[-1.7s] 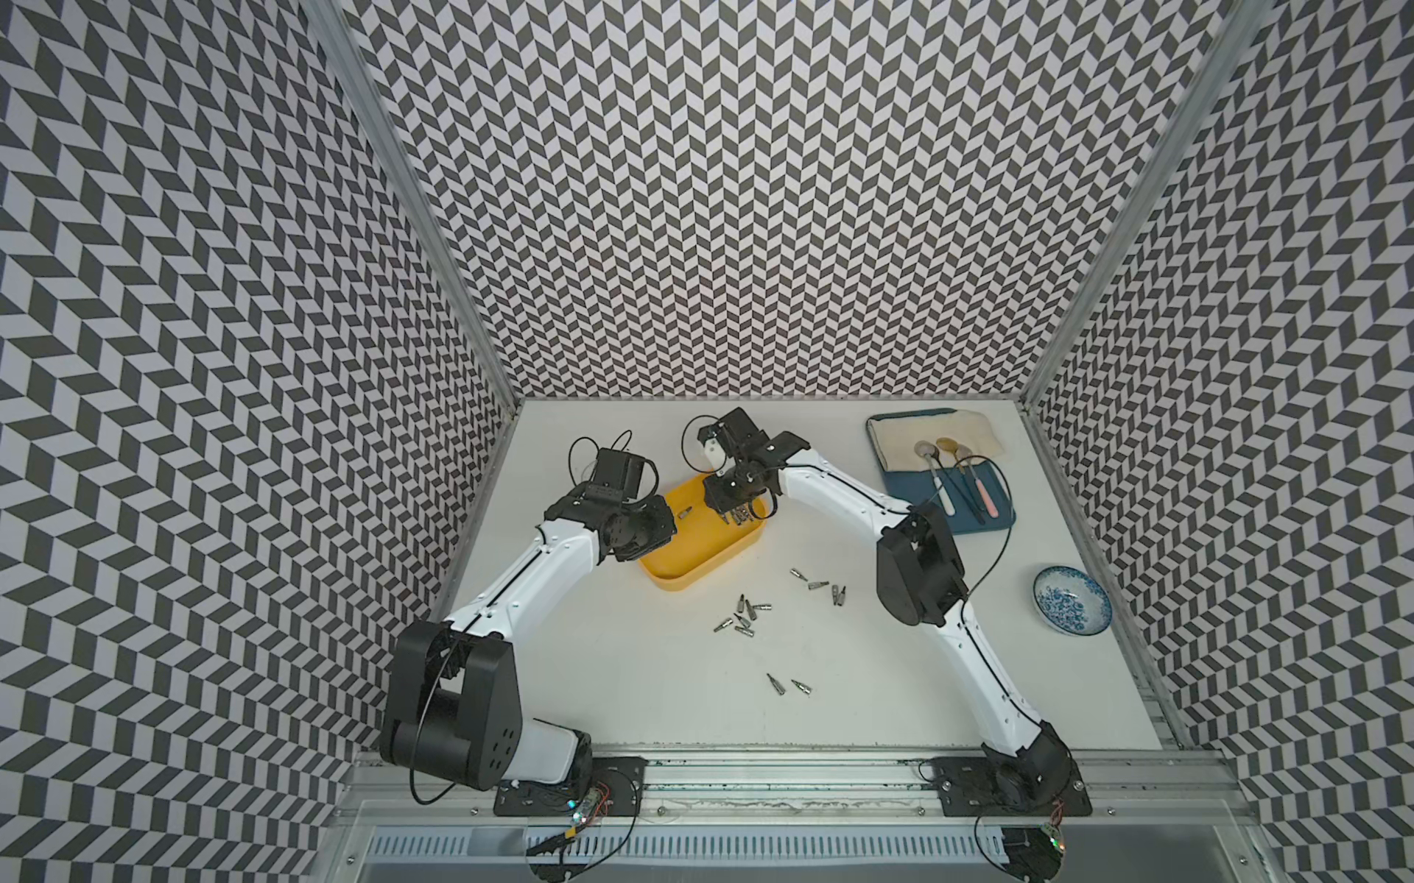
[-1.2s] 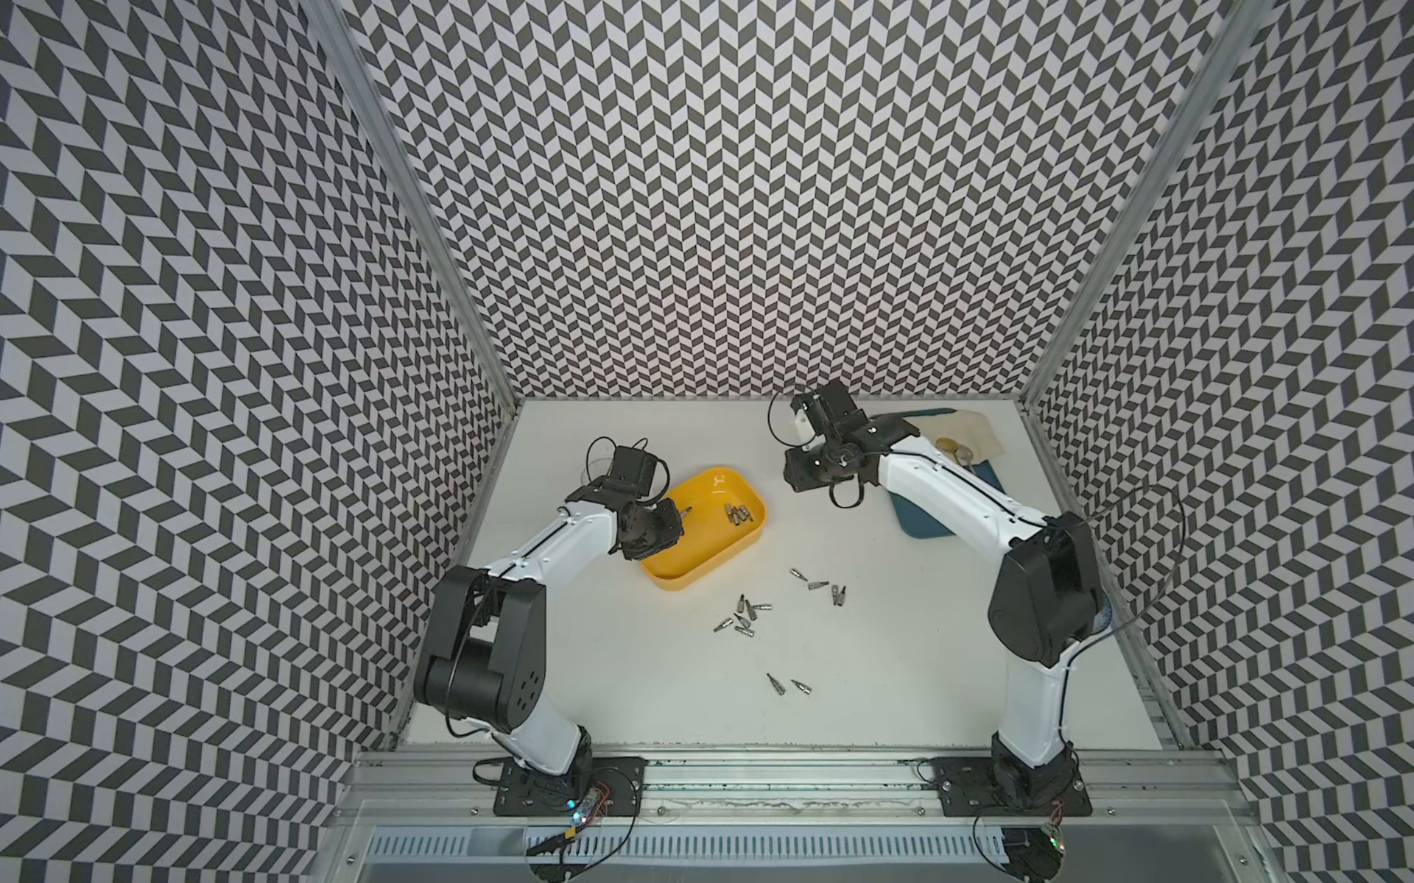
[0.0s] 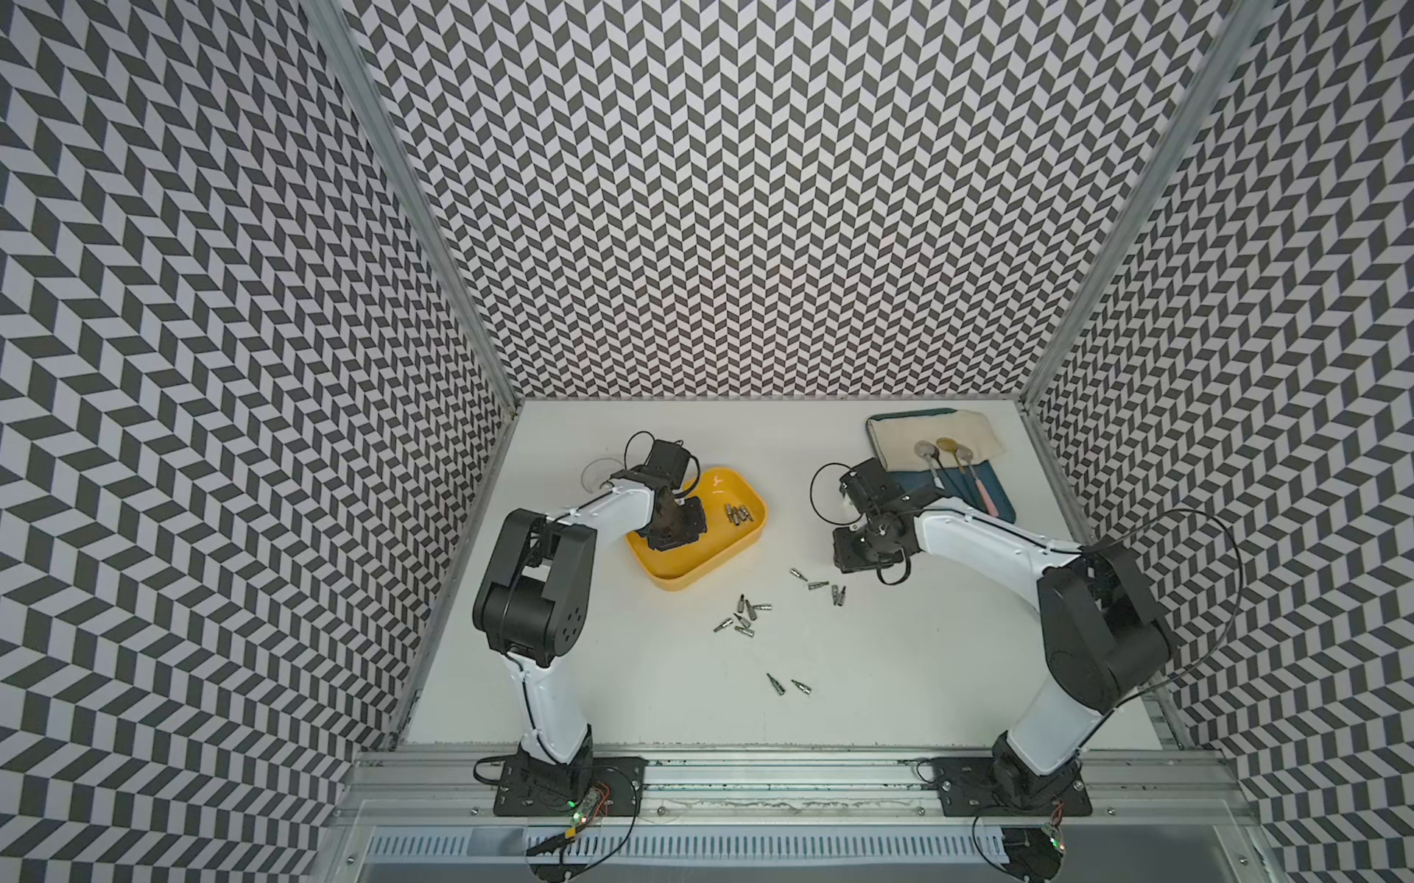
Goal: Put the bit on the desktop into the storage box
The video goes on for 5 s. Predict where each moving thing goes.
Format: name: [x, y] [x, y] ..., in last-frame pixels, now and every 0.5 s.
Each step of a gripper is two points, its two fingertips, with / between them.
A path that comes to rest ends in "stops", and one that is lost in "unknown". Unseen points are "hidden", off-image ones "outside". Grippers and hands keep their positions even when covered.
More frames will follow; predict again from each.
small metal bit: hidden hidden [694, 534] [687, 533] [673, 531] [663, 531] hidden hidden [658, 530] stops
robot's left gripper: [694, 538]/[698, 536] [695, 537]/[699, 535] [695, 530]/[705, 527] [694, 502]/[705, 499] [692, 499]/[703, 496] [696, 498]/[708, 494] [713, 544]/[729, 542] [731, 592]/[750, 592] [753, 637]/[774, 640] [806, 605]/[826, 611] [833, 590]/[851, 597]
robot's right gripper: [836, 562]/[857, 559] [837, 579]/[858, 575] [837, 592]/[858, 588] [839, 599]/[859, 596] [836, 599]/[856, 596] [839, 600]/[854, 597] [845, 598]/[851, 597] [846, 591]/[852, 590] [862, 556]/[867, 556] [897, 523]/[902, 523] [907, 520]/[913, 521]

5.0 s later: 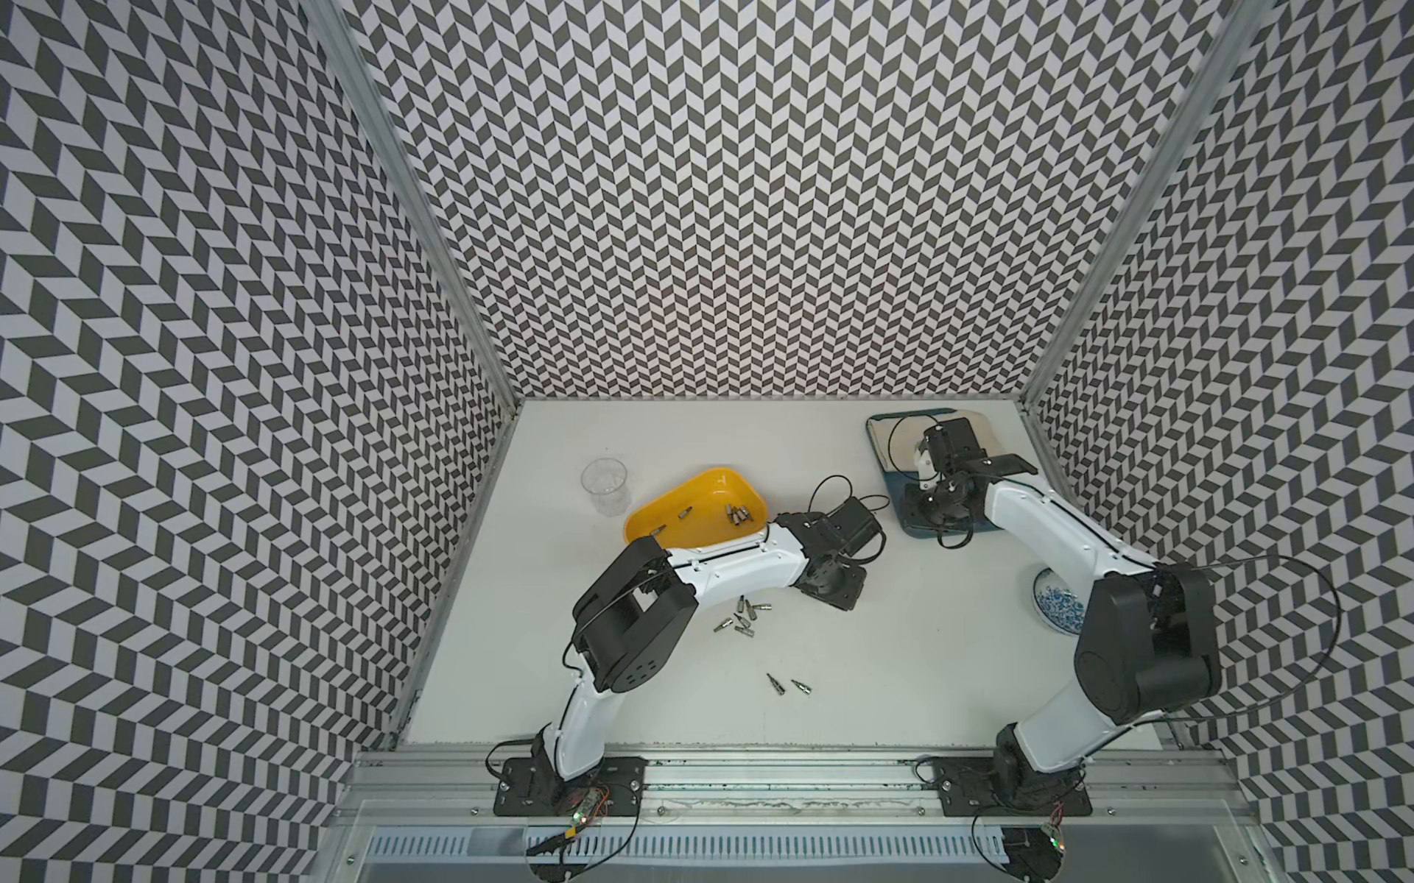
robot's left gripper: [833, 590]/[851, 597] [832, 586]/[848, 593] [831, 585]/[846, 591] [831, 587]/[844, 592] [834, 588]/[844, 593] [837, 593]/[842, 595] [808, 550]/[812, 551] [707, 521]/[711, 521] [685, 541]/[689, 541] [672, 545]/[676, 545] [671, 544]/[679, 543]
robot's right gripper: [907, 520]/[913, 521] [909, 521]/[915, 521] [911, 521]/[917, 521] [911, 521]/[916, 521] [911, 521]/[917, 521] [912, 519]/[917, 520] [909, 511]/[915, 512] [848, 487]/[853, 486] [786, 480]/[791, 480] [753, 489]/[757, 489] [728, 507]/[733, 507]

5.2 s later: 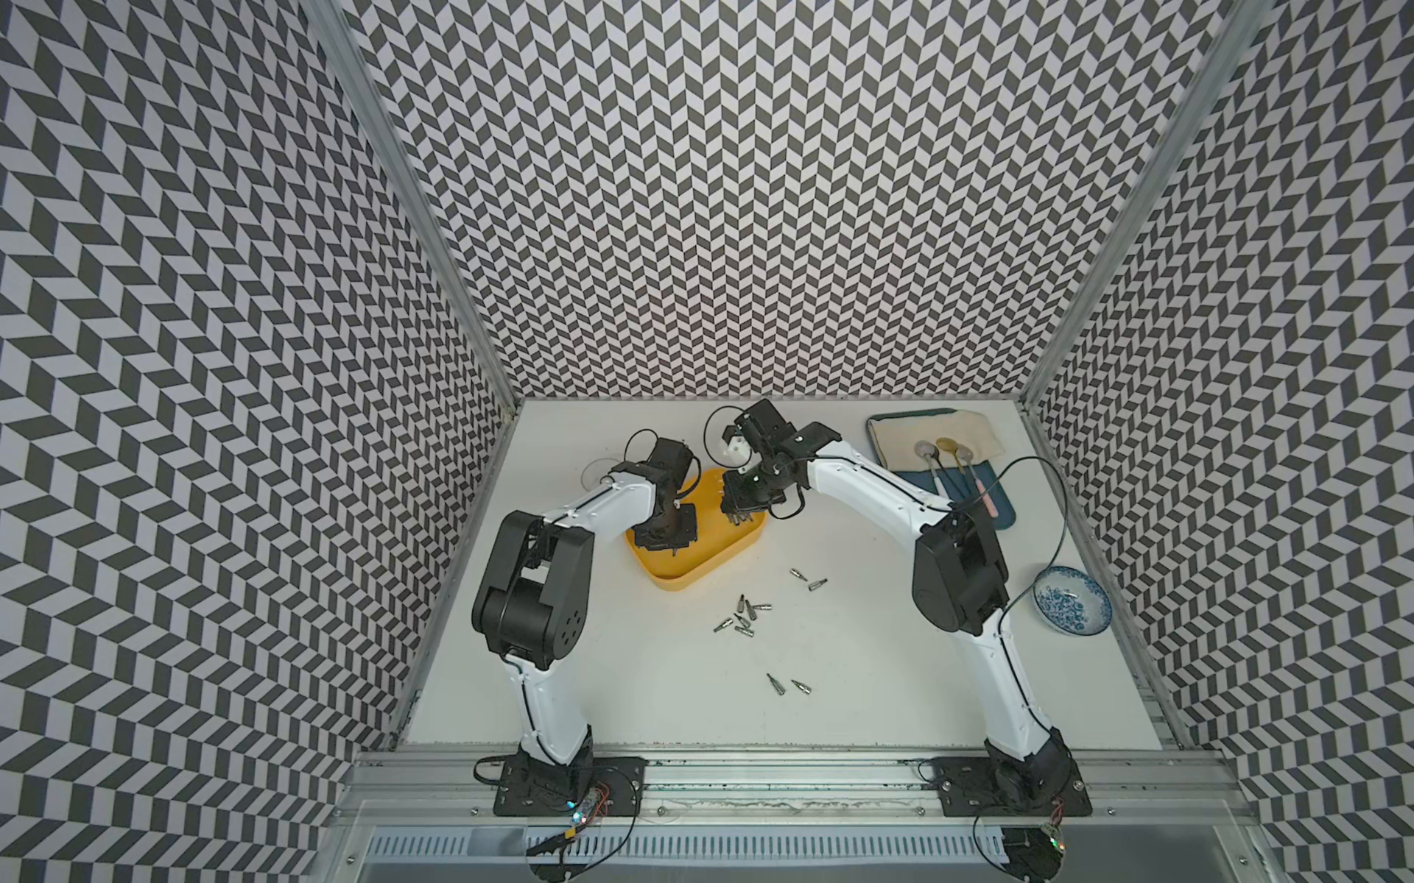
robot's left gripper: [671, 543]/[682, 542] [652, 487]/[669, 483] [643, 490]/[661, 485] [642, 497]/[661, 492] [648, 536]/[667, 531] [679, 571]/[699, 567] [682, 580]/[703, 576] [682, 585]/[703, 581] [683, 586]/[705, 582] [685, 608]/[707, 605] [683, 613]/[705, 610]
robot's right gripper: [723, 509]/[728, 508] [715, 510]/[720, 510] [711, 526]/[715, 526] [707, 525]/[718, 523] [711, 488]/[728, 485] [798, 543]/[817, 539] [803, 562]/[821, 557] [790, 571]/[808, 565] [789, 578]/[805, 571] stops

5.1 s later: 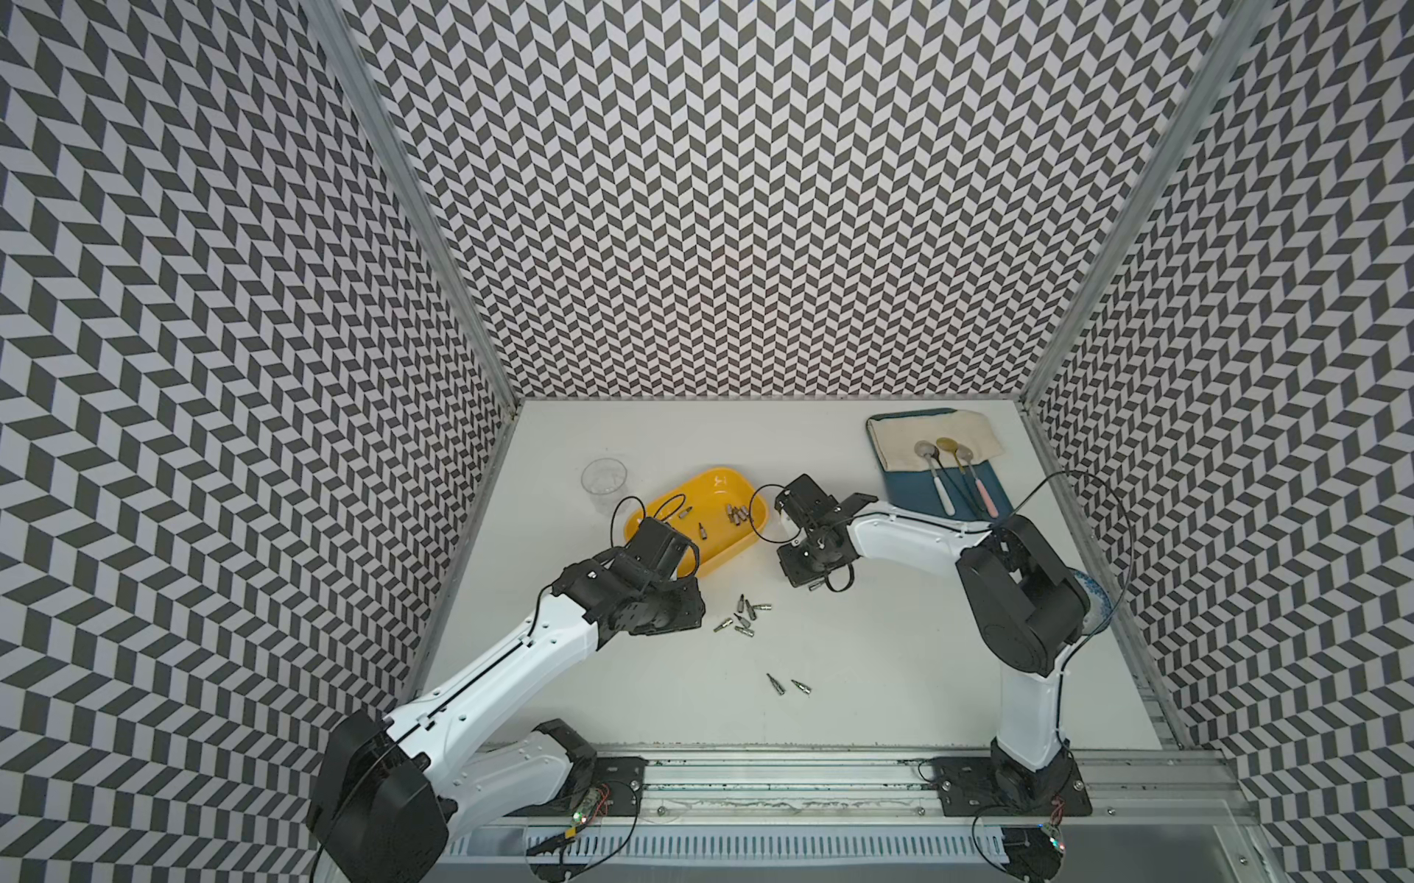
robot's left gripper: [683, 614]/[705, 611] [681, 623]/[703, 619] [689, 631]/[711, 627] [697, 641]/[719, 639] [725, 668]/[748, 671] [751, 673]/[774, 678] [758, 674]/[782, 679] [757, 680]/[781, 686] stops
robot's right gripper: [792, 575]/[796, 573] [770, 523]/[774, 521] [711, 497]/[715, 495] [711, 518]/[714, 517] [713, 523]/[717, 521] [705, 525]/[720, 518] [702, 502]/[724, 494] [729, 469]/[752, 461] [743, 487]/[766, 480] [755, 483]/[779, 477] [757, 485]/[781, 478]

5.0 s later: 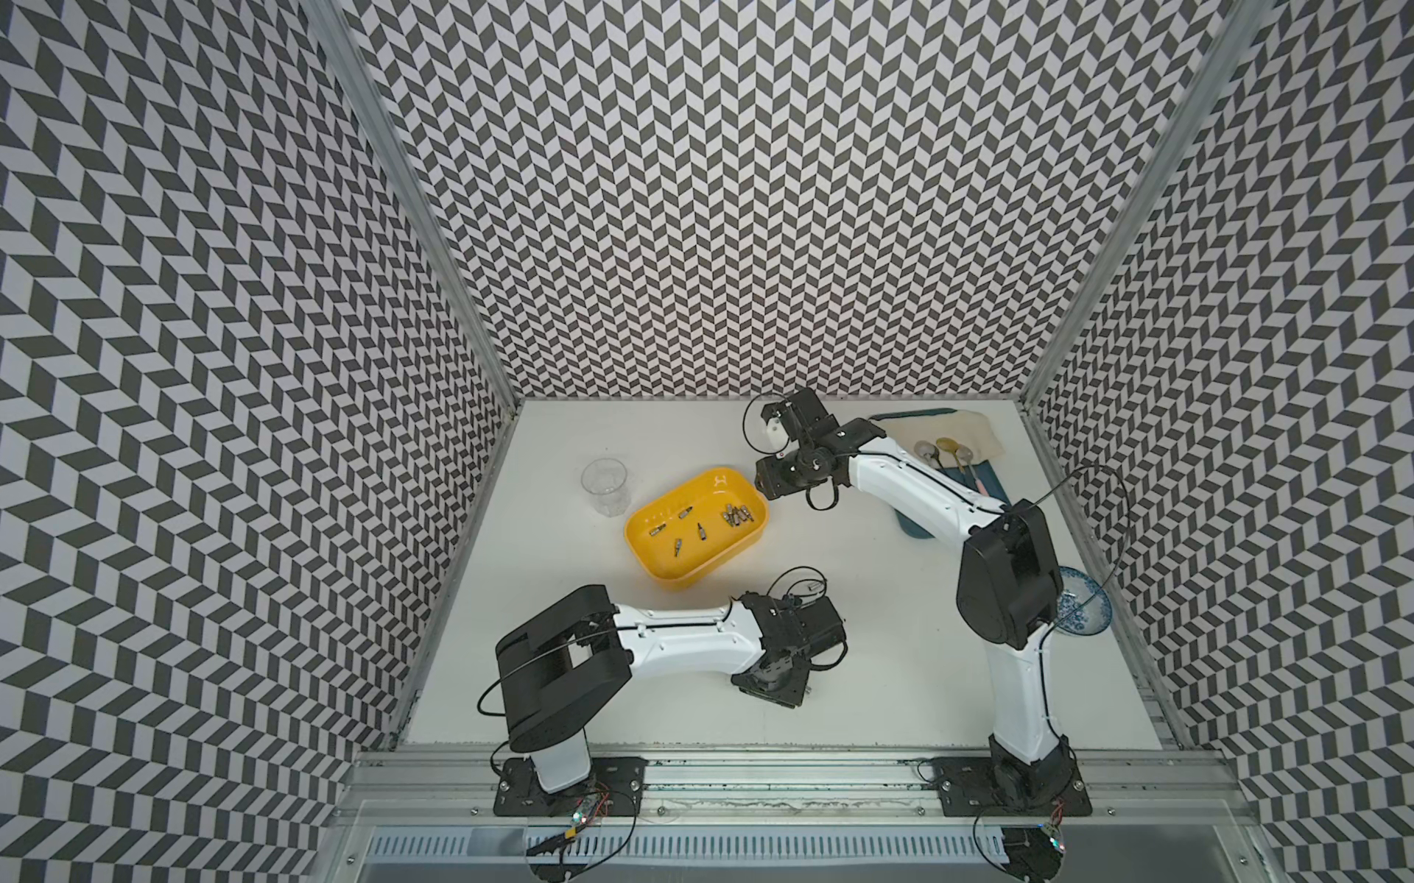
robot's left gripper: [765, 686]/[787, 693] [768, 689]/[782, 694] [772, 691]/[778, 693] [764, 661]/[770, 663] [733, 571]/[738, 572] [700, 536]/[705, 536] [690, 532]/[695, 532] [690, 536]/[695, 536] [690, 539]/[697, 539] [686, 533]/[700, 533] [683, 513]/[698, 512]
robot's right gripper: [757, 485]/[781, 478] [765, 487]/[789, 480] [797, 491]/[821, 485] [819, 517]/[844, 514] [830, 543]/[855, 541] [830, 560]/[855, 559] [823, 573]/[847, 572] [812, 590]/[836, 588] [805, 597]/[829, 595] [796, 589]/[820, 588] [796, 582]/[819, 578]

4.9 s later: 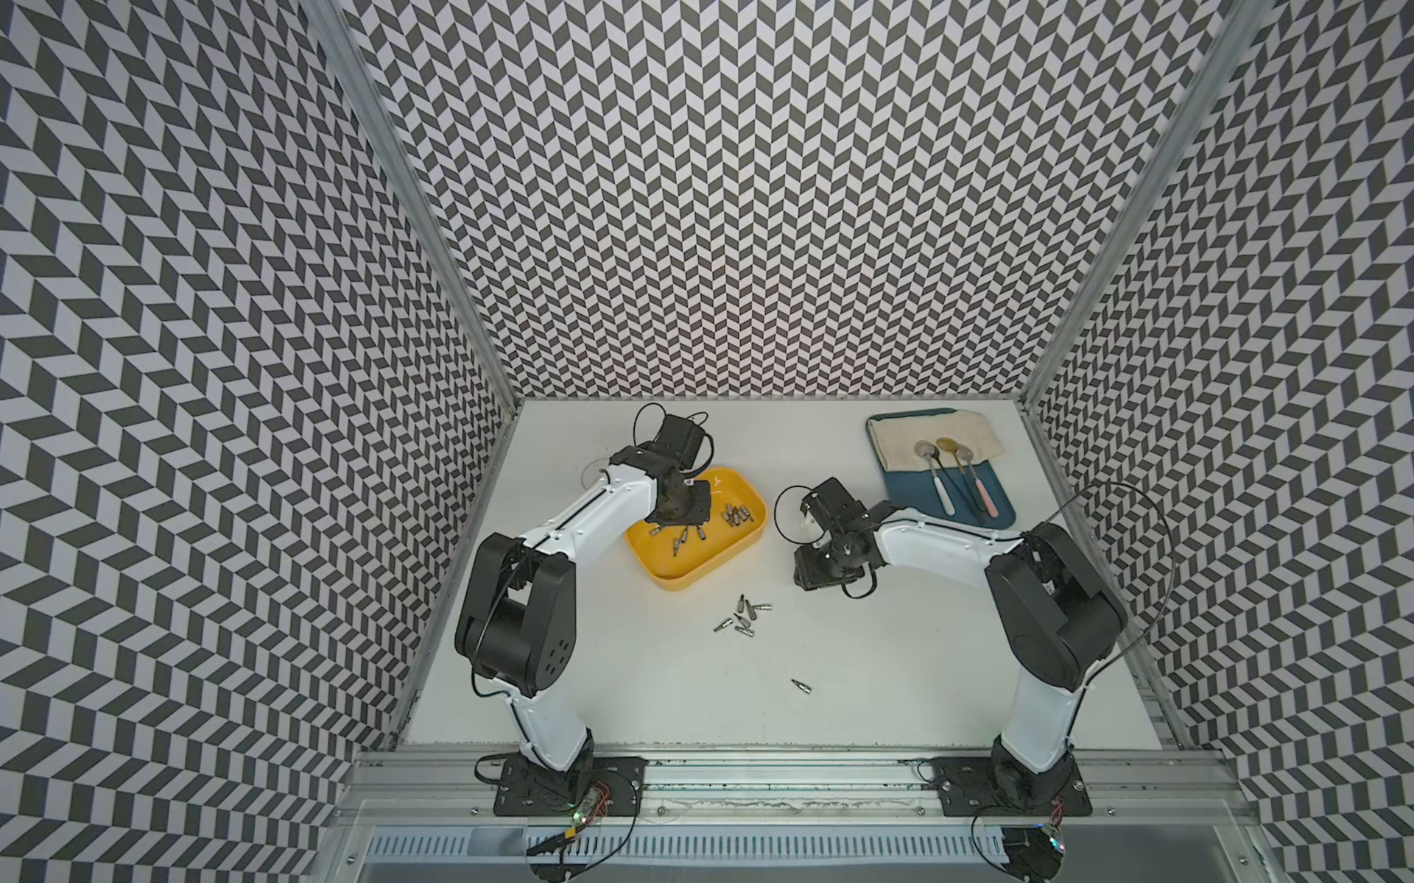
robot's left gripper: [684, 514]/[698, 513] [678, 512]/[694, 511] [675, 520]/[690, 519] [686, 530]/[701, 529] [686, 551]/[702, 550] [707, 605]/[724, 607] [716, 634]/[735, 636] [730, 666]/[752, 672] [772, 678]/[794, 690] [795, 682]/[817, 695] [795, 682]/[817, 695]
robot's right gripper: [796, 582]/[819, 578] [791, 577]/[813, 571] [794, 578]/[813, 572] [797, 578]/[813, 573] [803, 578]/[808, 576] [799, 576]/[804, 575] [745, 498]/[750, 497] [720, 511]/[724, 509] [709, 521]/[713, 519] stops

